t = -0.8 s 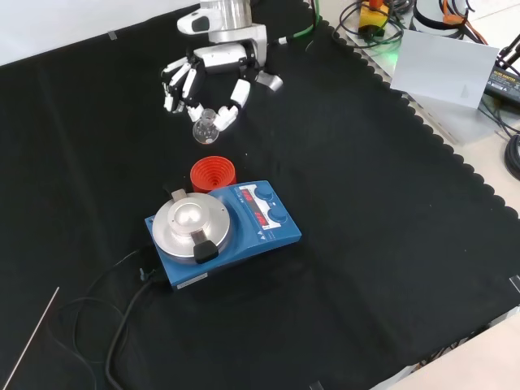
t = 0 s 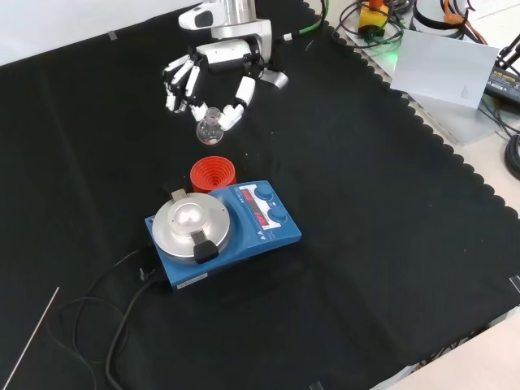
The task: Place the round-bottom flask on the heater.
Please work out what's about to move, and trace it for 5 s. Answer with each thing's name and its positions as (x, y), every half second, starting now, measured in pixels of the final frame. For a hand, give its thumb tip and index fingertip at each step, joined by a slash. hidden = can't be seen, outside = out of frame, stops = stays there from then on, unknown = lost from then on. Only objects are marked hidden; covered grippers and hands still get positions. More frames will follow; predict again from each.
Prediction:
clear round-bottom flask: (210, 128) (198, 143) (190, 161) (186, 179) (183, 191) (178, 196) (180, 203) (183, 207) (186, 210) stops
white five-fingered robot hand: (222, 124)/(202, 118) (210, 138)/(189, 132) (202, 157)/(180, 152) (197, 176)/(176, 171) (193, 187)/(172, 183) (188, 192)/(167, 188) (190, 198)/(168, 194) (194, 201)/(172, 198) (195, 205)/(173, 202) (195, 205)/(169, 203) (194, 203)/(162, 202)

